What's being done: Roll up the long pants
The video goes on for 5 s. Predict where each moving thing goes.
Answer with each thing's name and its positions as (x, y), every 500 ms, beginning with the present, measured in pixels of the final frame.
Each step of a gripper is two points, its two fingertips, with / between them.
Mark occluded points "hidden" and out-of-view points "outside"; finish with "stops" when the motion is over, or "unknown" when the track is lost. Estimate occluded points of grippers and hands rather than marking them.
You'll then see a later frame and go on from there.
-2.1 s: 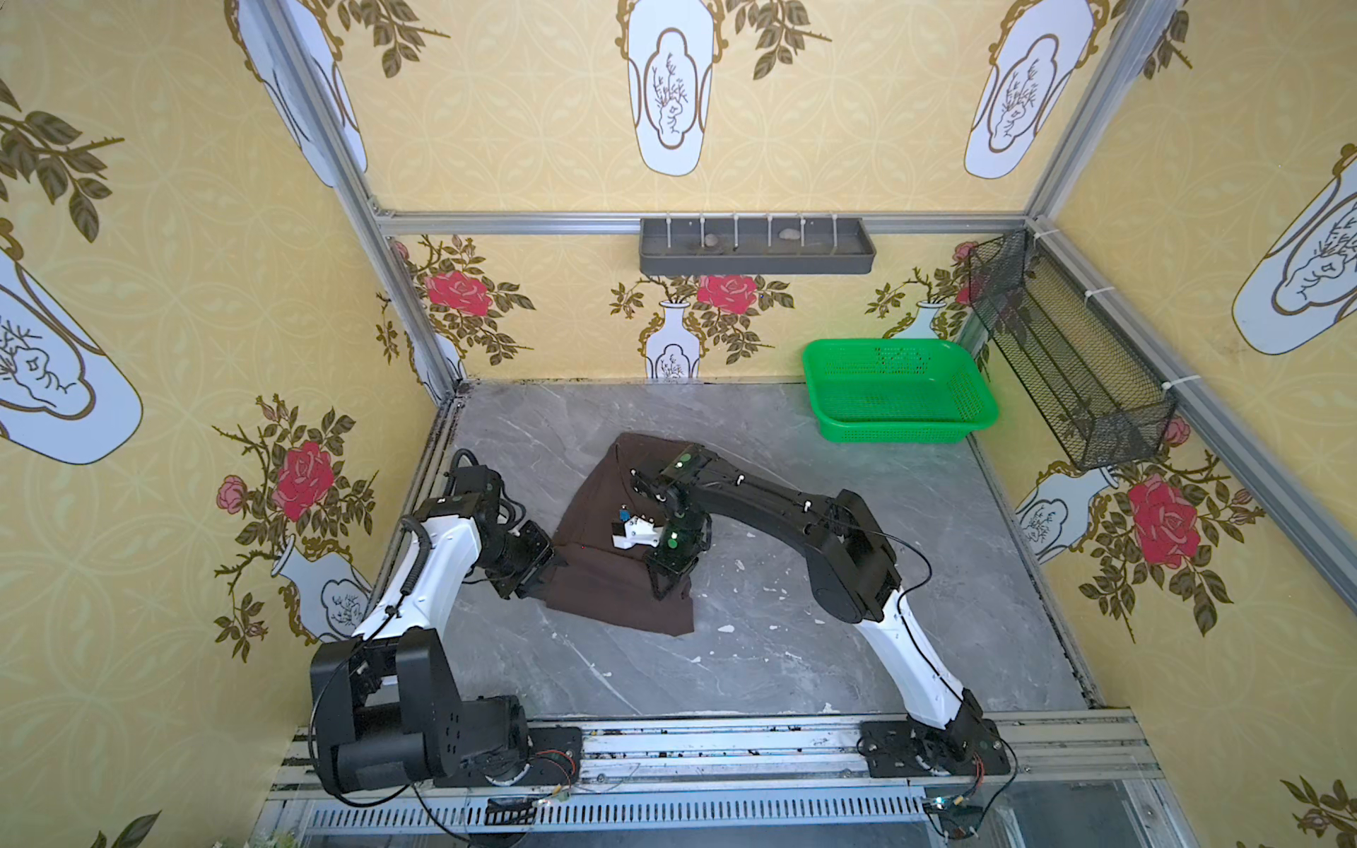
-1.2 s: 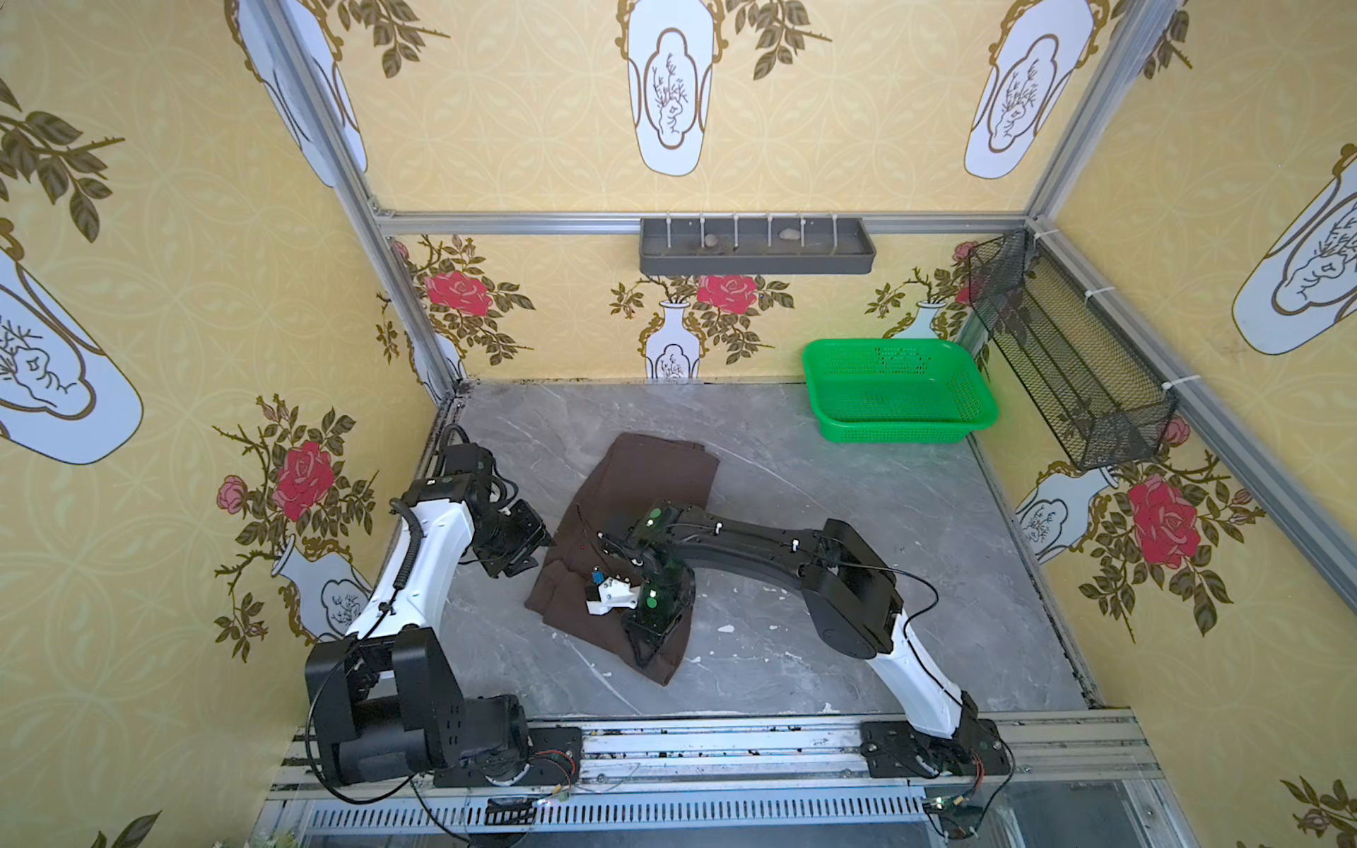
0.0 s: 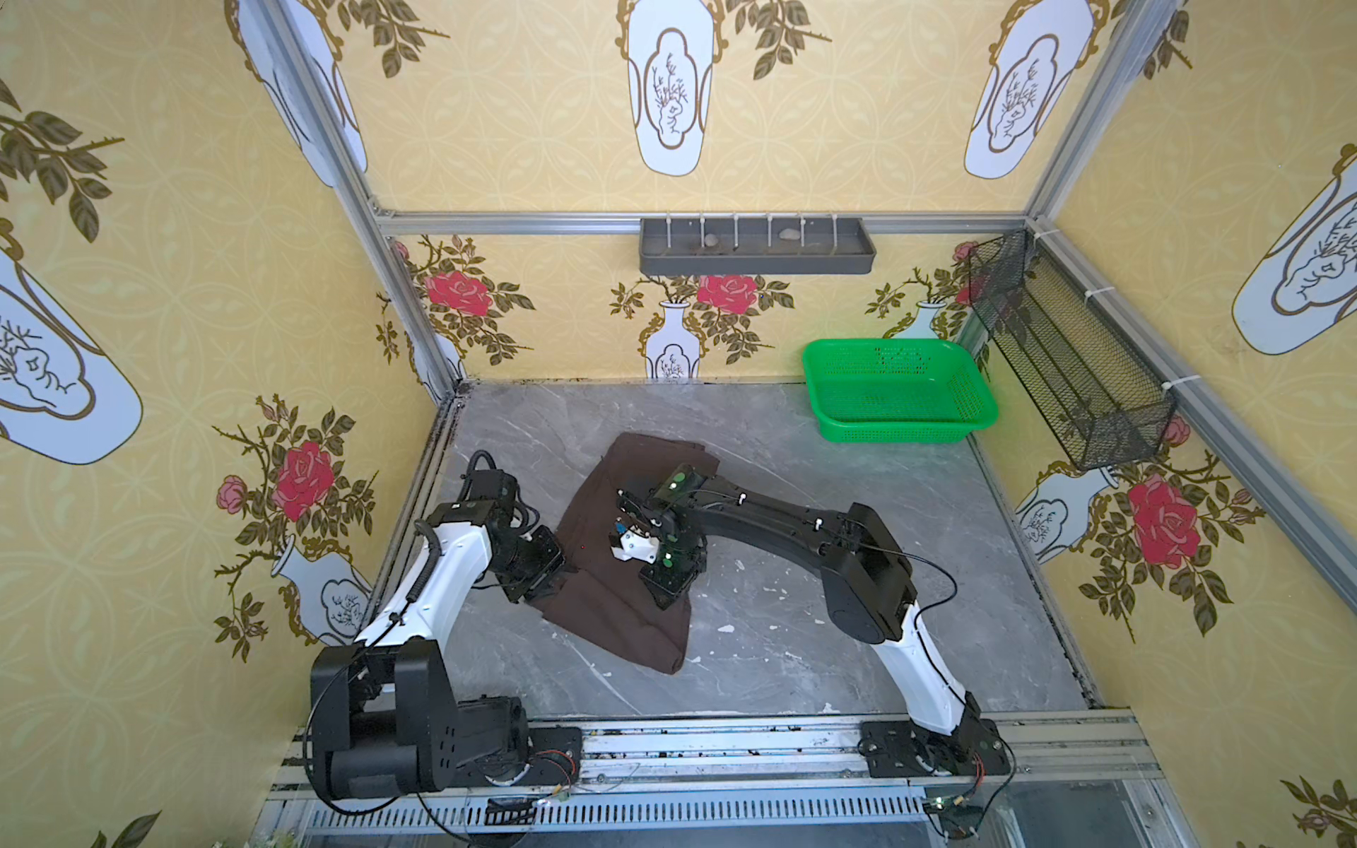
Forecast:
robot's left gripper: (560, 587)/(576, 571) (572, 588)/(587, 574) (567, 596)/(581, 584) (562, 602)/(576, 590) (563, 603)/(577, 592) (565, 605)/(578, 593) (562, 602)/(575, 589) (548, 583)/(561, 570) (499, 541)/(515, 527) (500, 548)/(516, 534) (521, 559)/(536, 544)
robot's right gripper: (661, 608)/(670, 597) (649, 656)/(656, 641) (655, 648)/(663, 635) (662, 619)/(670, 611) (648, 596)/(668, 561) (645, 678)/(655, 633) (652, 674)/(658, 634) (655, 605)/(656, 602) (632, 621)/(635, 615) (628, 611)/(630, 612) (637, 574)/(640, 577)

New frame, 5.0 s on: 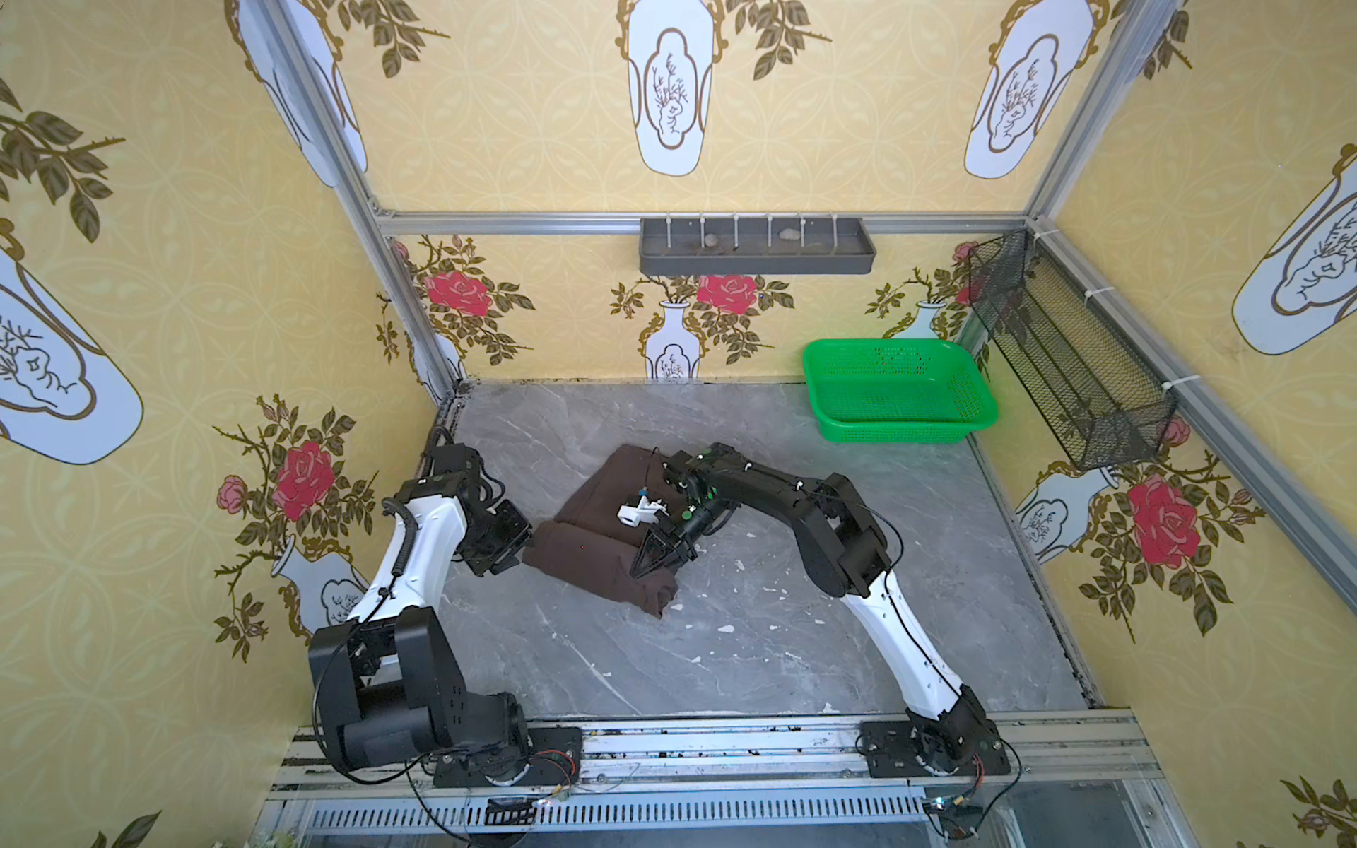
brown long pants: (615, 530) (617, 534) (617, 534) (620, 534) (623, 534) (623, 529) (621, 511) (608, 503) (606, 532) (599, 572) (595, 576)
robot's left gripper: (519, 559)/(534, 545) (547, 550)/(561, 537) (563, 538)/(577, 525) (563, 546)/(577, 534) (562, 563)/(576, 552) (563, 562)/(576, 551) (565, 564)/(578, 554) (566, 549)/(579, 538) (512, 525)/(527, 513) (504, 534)/(519, 522) (509, 545)/(524, 533)
robot's right gripper: (636, 575)/(638, 577) (645, 565)/(654, 571) (648, 561)/(657, 562) (629, 568)/(639, 567) (627, 550)/(647, 531) (623, 651)/(632, 608) (631, 592)/(639, 557) (649, 552)/(649, 552) (638, 590)/(639, 587) (630, 622)/(631, 621) (611, 607)/(612, 607)

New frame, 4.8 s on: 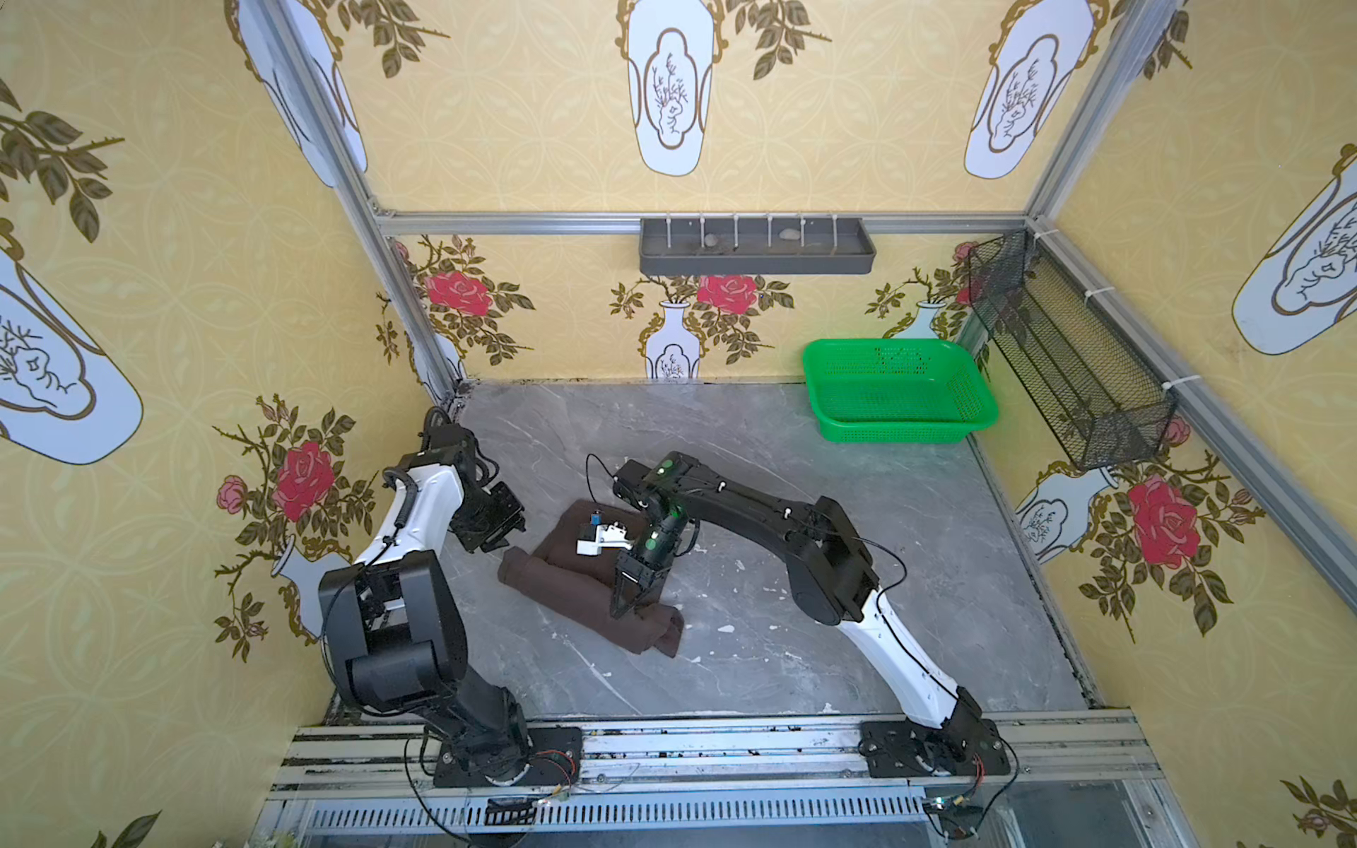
brown long pants: (594, 579) (596, 571) (600, 567) (603, 567) (605, 564) (606, 560) (606, 555) (606, 549) (605, 565) (605, 575) (614, 562)
robot's left gripper: (507, 541)/(522, 529) (510, 548)/(525, 536) (506, 525)/(521, 512) (539, 557)/(553, 545) (544, 559)/(558, 548) (547, 561)/(561, 551) (548, 562)/(561, 552) (541, 554)/(554, 545) (497, 525)/(513, 513) (506, 536)/(523, 524) (531, 535)/(547, 524)
robot's right gripper: (615, 614)/(616, 613) (624, 581)/(629, 581) (624, 584)/(629, 584) (630, 580)/(636, 580) (639, 556)/(653, 548) (626, 623)/(642, 581) (637, 620)/(646, 580) (648, 590)/(648, 588) (633, 629)/(635, 624) (625, 604)/(628, 604) (638, 585)/(641, 587)

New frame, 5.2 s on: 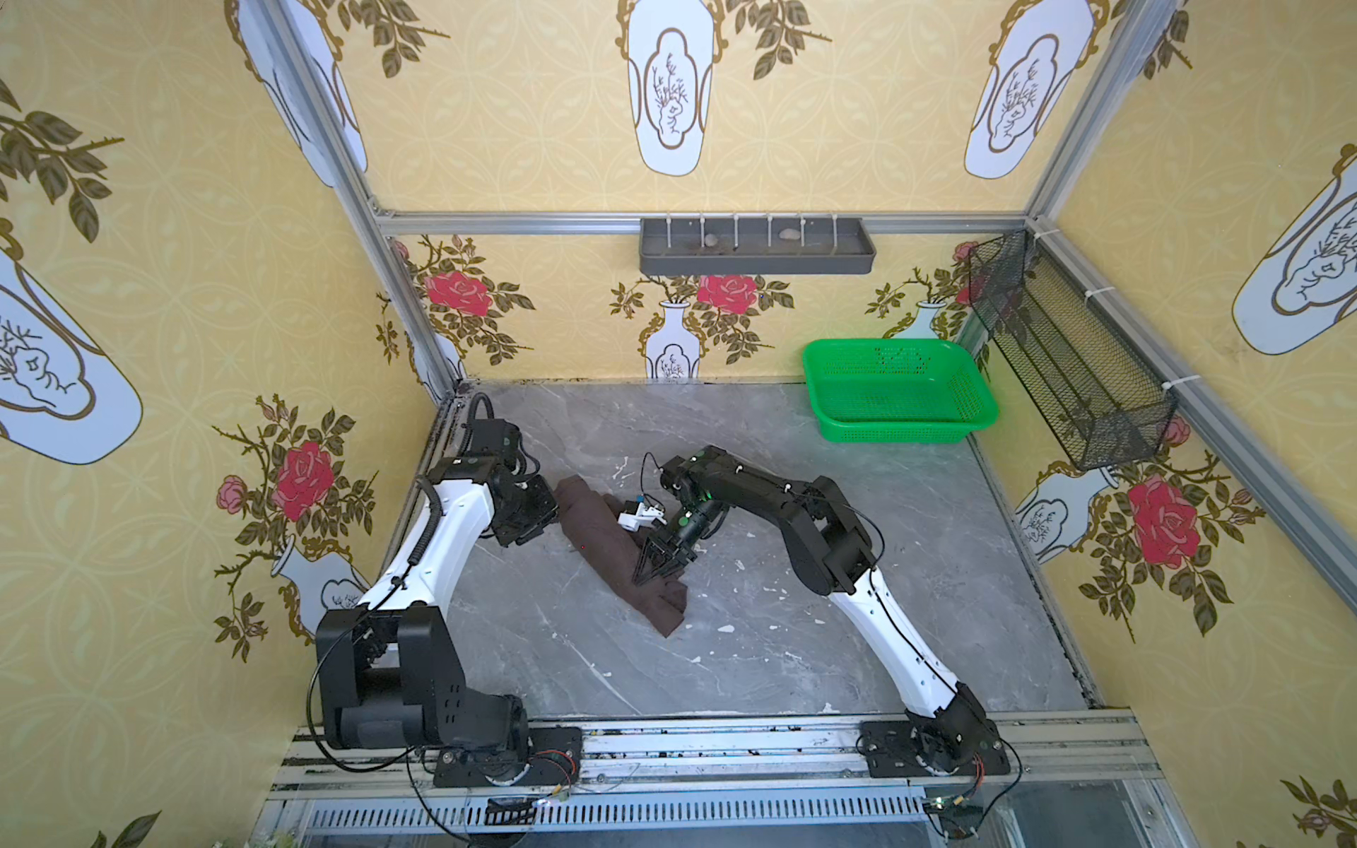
brown long pants: (621, 553) (623, 553) (625, 554) (627, 549) (625, 549) (634, 540) (653, 518) (657, 498) stops
robot's left gripper: (544, 527)/(559, 516) (574, 513)/(589, 503) (585, 515)/(598, 507) (589, 517)/(602, 509) stops
robot's right gripper: (639, 584)/(641, 586) (638, 586)/(641, 588) (646, 550)/(670, 556) (637, 599)/(660, 549) (612, 596)/(622, 538) (636, 581)/(647, 529) (684, 534)/(704, 489) (693, 498)/(723, 461) (694, 436)/(739, 416) (705, 520)/(748, 542) (671, 498)/(701, 527)

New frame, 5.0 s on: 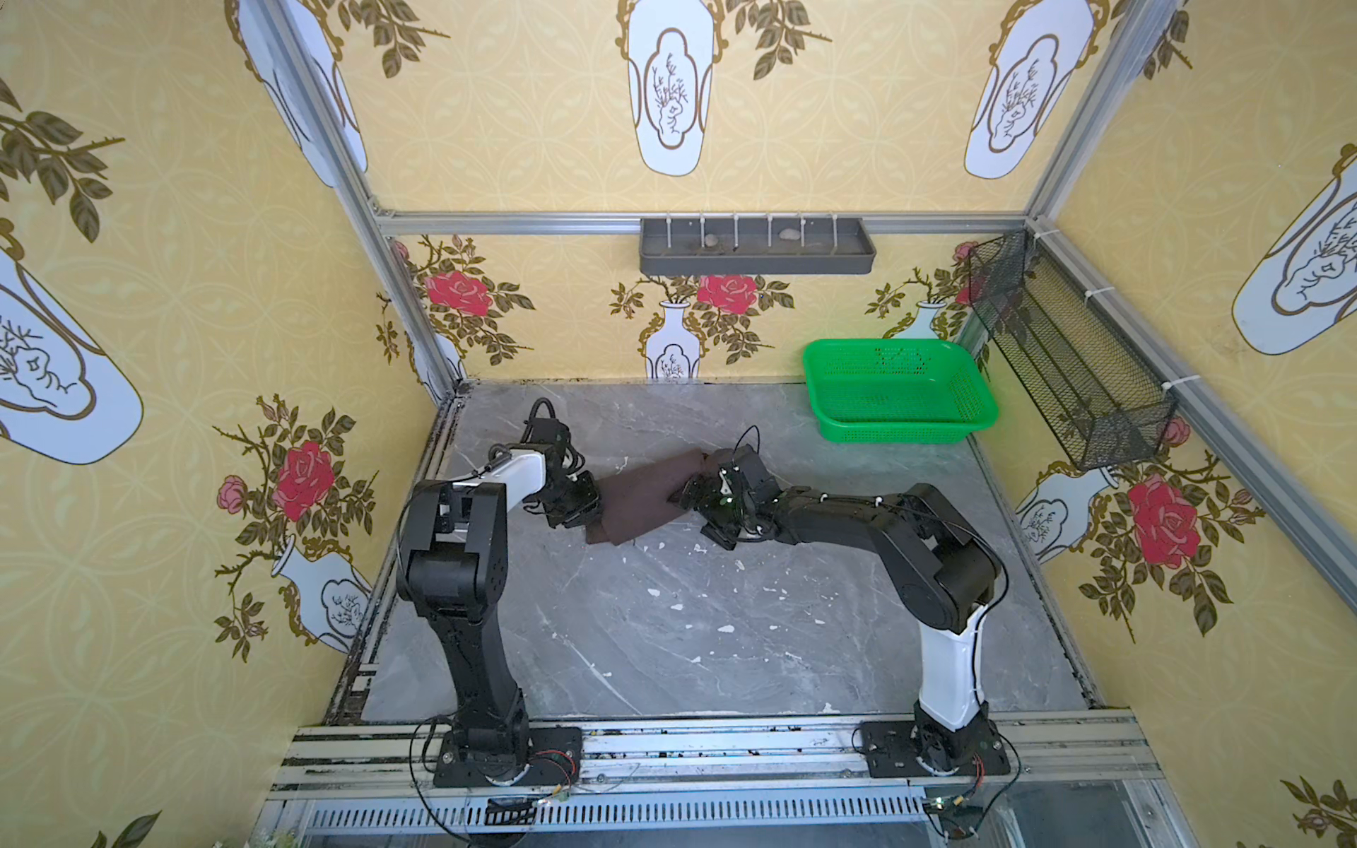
brown long pants: (657, 494) (654, 490) (653, 486) (648, 481) (629, 470) (605, 465) (650, 466) (758, 400) (836, 391) (878, 383) (884, 402)
robot's left gripper: (591, 524)/(603, 517) (591, 524)/(603, 518) (591, 524)/(603, 518) (591, 525)/(604, 519) (593, 530)/(605, 524) (592, 536)/(604, 530) (556, 492)/(569, 483) (553, 497)/(567, 489) (555, 511)/(568, 503) stops
robot's right gripper: (671, 498)/(701, 527) (659, 493)/(684, 519) (670, 478)/(688, 501) (662, 462)/(678, 485) (627, 439)/(644, 461) (602, 457)/(607, 462) (655, 449)/(665, 454) (762, 371)/(770, 379) (861, 373)/(862, 384) (903, 366)/(900, 378) (910, 384)/(910, 405)

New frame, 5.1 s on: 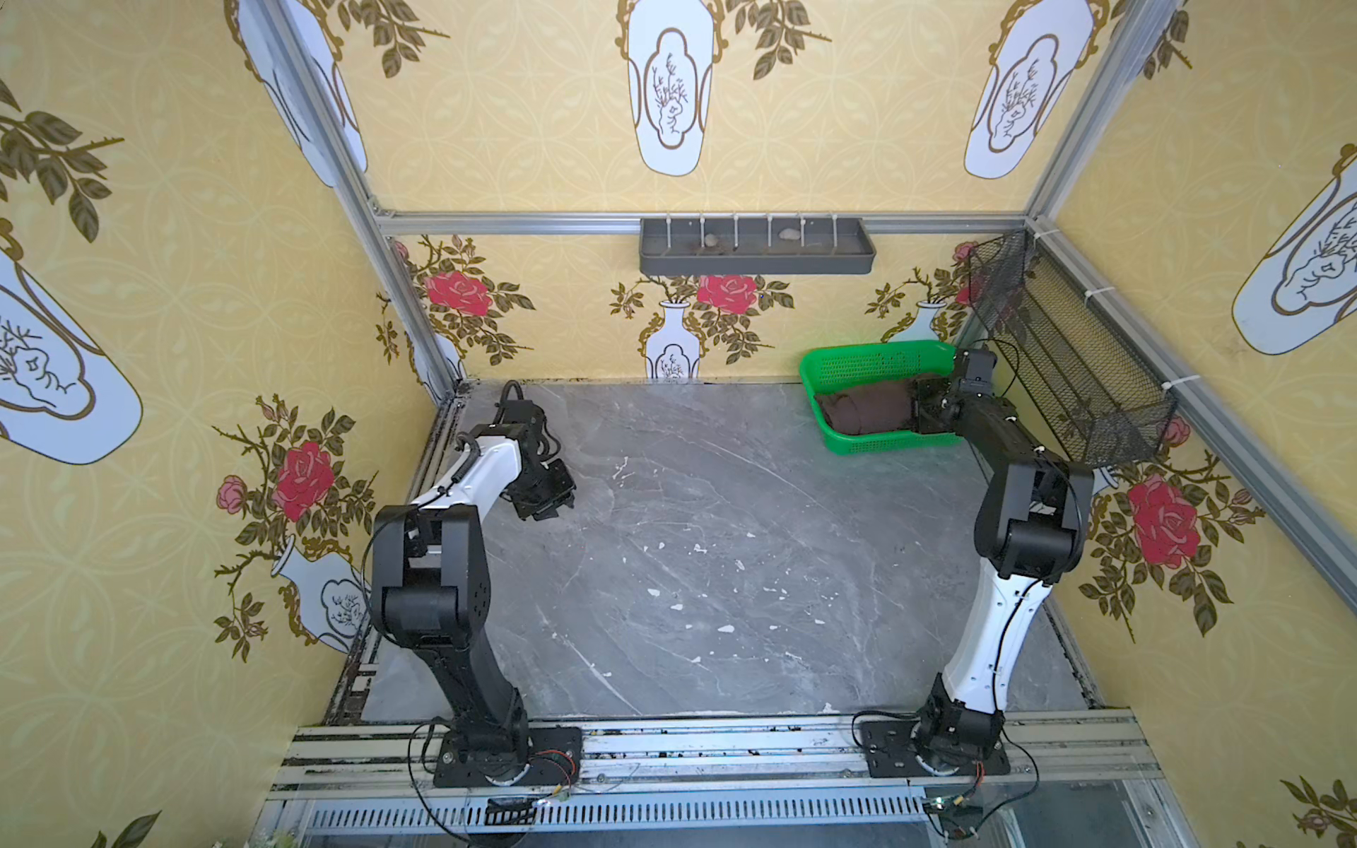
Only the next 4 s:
robot's left gripper: (557, 512)/(570, 504) (557, 499)/(570, 490) (550, 451)/(564, 442) (546, 483)/(557, 476) (536, 486)/(551, 477) (510, 489)/(538, 478) (510, 518)/(542, 512) (522, 507)/(571, 506) (522, 504)/(572, 504)
robot's right gripper: (912, 387)/(912, 413) (913, 391)/(922, 436) (902, 389)/(931, 423) (841, 479)/(842, 479) (827, 439)/(828, 440) (779, 440)/(827, 441) (848, 507)/(897, 511) (876, 462)/(929, 468) (856, 531)/(904, 527)

